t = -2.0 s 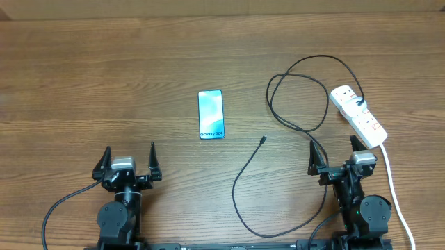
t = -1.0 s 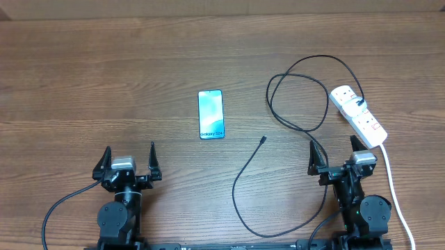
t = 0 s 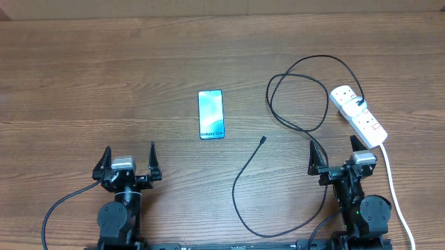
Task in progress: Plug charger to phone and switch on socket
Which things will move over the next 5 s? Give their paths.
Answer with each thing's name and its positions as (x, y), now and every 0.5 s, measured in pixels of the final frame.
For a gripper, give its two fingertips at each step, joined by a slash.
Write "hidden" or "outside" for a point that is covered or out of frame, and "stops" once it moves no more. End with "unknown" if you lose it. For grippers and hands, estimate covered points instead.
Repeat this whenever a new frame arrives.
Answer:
robot's left gripper: (110, 148)/(149, 145) (110, 148)/(149, 145) (110, 148)/(149, 145) (110, 148)/(149, 145) (105, 150)/(143, 144) (128, 134)/(161, 148) (108, 107)/(153, 109) (175, 83)/(210, 77) (191, 106)/(227, 103) (196, 107)/(229, 104) (195, 114)/(225, 112)

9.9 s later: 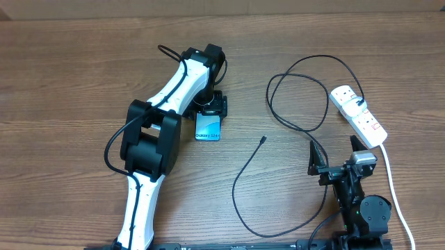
blue-screen Galaxy phone: (208, 116) (207, 118) (207, 119) (209, 111) (215, 115) (224, 104) (232, 93) (235, 81) (232, 74) stops
robot's left gripper: (195, 120)/(220, 119) (196, 122)/(218, 121) (197, 121)/(218, 121) (198, 114)/(220, 113) (205, 118)/(226, 114) (219, 114)/(236, 103) (227, 102)/(238, 84) (231, 91)/(237, 69) (230, 85)/(233, 62) stops
robot's right gripper: (314, 141)/(351, 137) (314, 142)/(351, 137) (314, 141)/(351, 137) (314, 142)/(351, 137) (314, 142)/(351, 137) (314, 142)/(351, 137) (314, 142)/(351, 137) (314, 141)/(351, 137) (296, 165)/(322, 137) (311, 140)/(345, 126) (285, 119)/(305, 115)

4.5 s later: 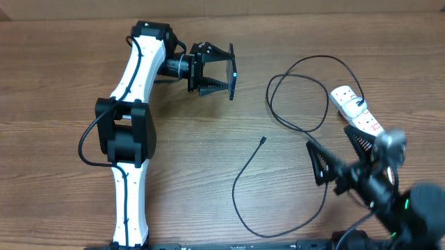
robot's right gripper: (311, 140)/(345, 126) (285, 119)/(305, 115) (247, 106)/(281, 102) (218, 90)/(254, 86) (224, 81)/(245, 80) (225, 78)/(242, 78) (225, 80)/(243, 80) (225, 80)/(239, 80) (229, 79)/(237, 79) (233, 80)/(235, 80) (232, 75)/(232, 75)

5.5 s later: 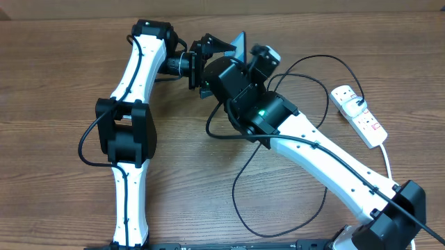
blue-screen Galaxy phone: (237, 61) (240, 66) (234, 70) (233, 71) (232, 72) hidden hidden (222, 68) (189, 62) (162, 61) (171, 57)
robot's left gripper: (231, 85)/(234, 50) (231, 81)/(233, 54) (232, 74)/(233, 62) (232, 71)/(233, 64) (232, 69)/(232, 66) (232, 68)/(232, 68) (231, 72)/(231, 72) (227, 79)/(227, 79) (177, 57)/(177, 57) (162, 70)/(162, 70) (176, 60)/(176, 60)
robot's right gripper: (237, 69)/(237, 69) (238, 69)/(238, 69) (232, 71)/(232, 73) (231, 72)/(231, 74) (230, 72)/(230, 74) (230, 69)/(231, 75) (233, 42)/(257, 71) (324, 77)/(353, 106) (334, 96)/(363, 125) (312, 103)/(343, 126) (290, 109)/(321, 126)

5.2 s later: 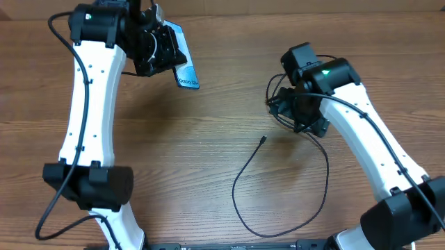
blue-screen Galaxy phone: (180, 55) (171, 55) stops
robot's right gripper: (280, 114)/(311, 128) (272, 121)/(295, 133) (271, 137)/(290, 149) (258, 138)/(277, 149) (257, 139)/(274, 150) (255, 142)/(271, 152) (259, 145)/(266, 149) (259, 145)/(264, 148) stops

